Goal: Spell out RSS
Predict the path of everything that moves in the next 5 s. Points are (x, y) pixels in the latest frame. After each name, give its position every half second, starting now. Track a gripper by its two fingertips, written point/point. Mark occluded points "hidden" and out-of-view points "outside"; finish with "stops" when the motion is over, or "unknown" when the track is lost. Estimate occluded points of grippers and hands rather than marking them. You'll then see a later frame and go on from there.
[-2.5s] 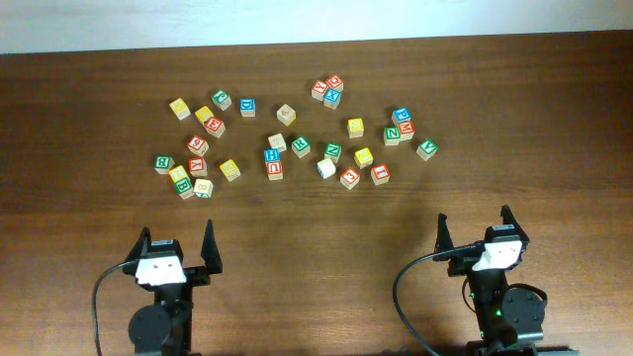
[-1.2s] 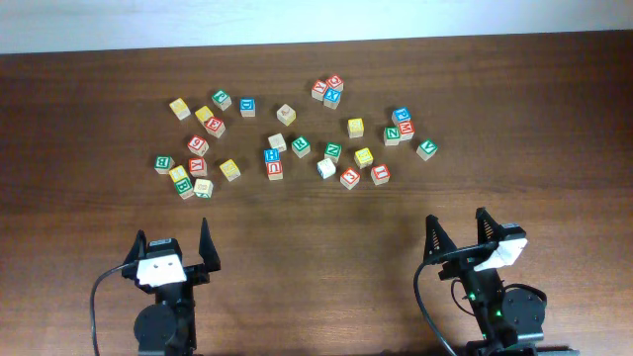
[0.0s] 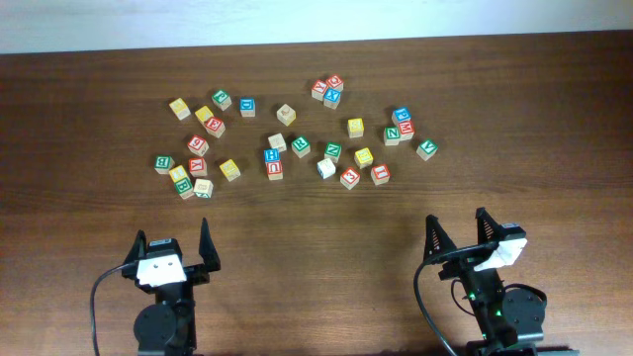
robot's left gripper: (144, 232)/(198, 222) (144, 232)/(198, 222) (144, 232)/(198, 222) (161, 217)/(217, 218) (173, 198)/(236, 221) (182, 161)/(249, 206) (187, 137)/(250, 180) (169, 142)/(233, 164) (151, 137)/(215, 137) (151, 154)/(212, 145) (249, 142)/(299, 131)

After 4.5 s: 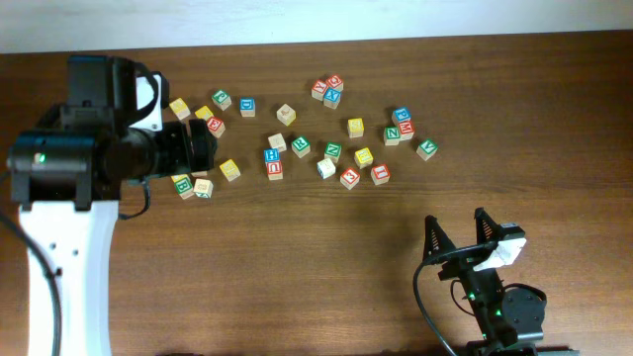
green R letter block: (301, 146) (301, 146) (301, 146) hidden (301, 146) hidden hidden hidden (294, 221) (298, 224) (301, 226)
robot's left gripper: (151, 154)/(212, 145) (249, 142)/(299, 131) (277, 159)/(317, 135) (288, 157)/(322, 131) (284, 155)/(314, 131) (294, 151)/(306, 142) (297, 148)/(304, 143) (287, 139)/(294, 134) (261, 203)/(271, 199) (294, 223)/(305, 222) (292, 222)/(305, 222)

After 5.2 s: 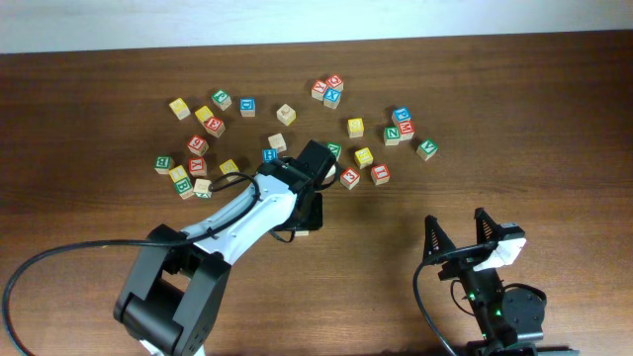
robot's left gripper: (288, 222)/(308, 222) (290, 232)/(310, 232) (294, 230)/(305, 230) (289, 228)/(300, 228) (281, 230)/(307, 230) (277, 214)/(314, 213) (171, 176)/(217, 150) (162, 167)/(202, 135) (117, 181)/(151, 145) (129, 183)/(167, 152) (153, 191)/(194, 167)

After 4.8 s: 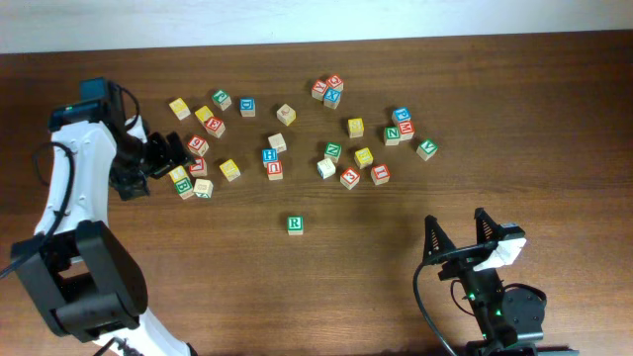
robot's left gripper: (150, 190)/(191, 165) (155, 190)/(196, 166) (166, 170)/(203, 145) (165, 127)/(214, 111) (179, 142)/(228, 127) (184, 139)/(233, 135) (211, 146)/(245, 164) (219, 148)/(246, 175) (220, 152)/(241, 177) (223, 160)/(238, 178) (224, 162)/(237, 178)

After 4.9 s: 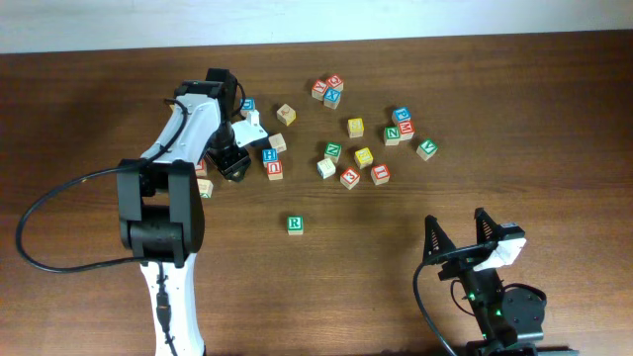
yellow S letter block: (229, 170) (229, 170) hidden (229, 170) (229, 170) (229, 170) (229, 170) (233, 164) (280, 162) (314, 162) hidden
robot's left gripper: (224, 161)/(238, 178) (226, 167)/(234, 176) (218, 163)/(243, 187) (224, 172)/(235, 182) (225, 169)/(240, 182) (227, 169)/(239, 180) (229, 172)/(236, 179) (229, 168)/(236, 172) (262, 134)/(270, 134) (324, 188)/(333, 188) (324, 222)/(333, 222)

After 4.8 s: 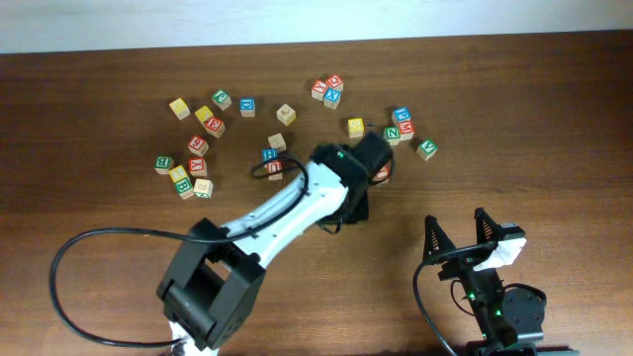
robot's left gripper: (335, 215)/(343, 215) (325, 220)/(333, 220) (312, 224)/(320, 224) (316, 228)/(324, 228) (314, 227)/(326, 227) stops

